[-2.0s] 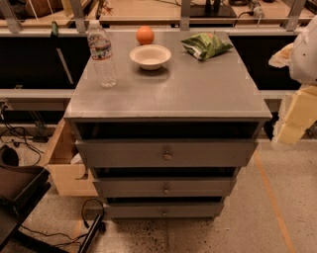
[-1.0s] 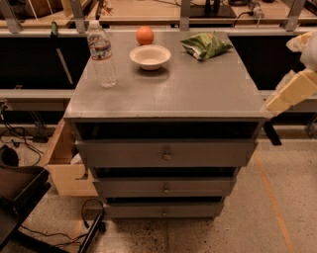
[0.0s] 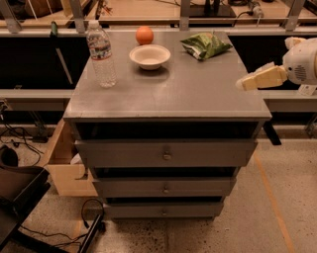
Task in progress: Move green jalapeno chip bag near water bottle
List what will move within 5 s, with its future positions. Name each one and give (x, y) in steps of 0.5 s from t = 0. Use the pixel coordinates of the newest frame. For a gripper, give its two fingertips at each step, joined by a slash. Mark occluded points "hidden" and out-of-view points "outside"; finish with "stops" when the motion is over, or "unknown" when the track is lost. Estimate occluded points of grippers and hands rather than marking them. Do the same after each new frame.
green jalapeno chip bag: (206, 46) (206, 46) (206, 46) (206, 46) (206, 46) (206, 46) (206, 46) (206, 46) (205, 46) (198, 46) (197, 45)
robot gripper: (238, 85)/(286, 42) (238, 78)/(291, 35) (229, 66)/(279, 31) (217, 52)/(263, 26) (207, 42)/(248, 22) (198, 36)/(236, 21) (192, 36)/(226, 23) (187, 41)/(220, 28) (186, 45)/(214, 32) (191, 44)/(201, 37) (192, 44)/(198, 38)

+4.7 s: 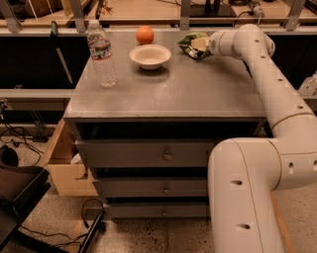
green jalapeno chip bag: (198, 45) (197, 44) (198, 41) (203, 33) (213, 19) (222, 11) (207, 25) (186, 41) (161, 58) (156, 67) (153, 75)
robot gripper: (192, 44)/(199, 38) (193, 44)/(197, 38) (195, 41)/(198, 36) (200, 33)/(203, 28) (212, 19)/(215, 13) (225, 7)/(227, 1) (210, 24)/(212, 16) (189, 43)/(192, 33) (165, 60)/(167, 49) (159, 69)/(161, 57) (155, 74)/(158, 60)

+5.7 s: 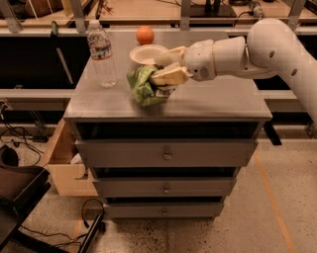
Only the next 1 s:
green jalapeno chip bag: (150, 85) (146, 104) (141, 99)
robot gripper: (151, 79)/(155, 60) (152, 94)/(166, 43) (145, 86)/(159, 42)

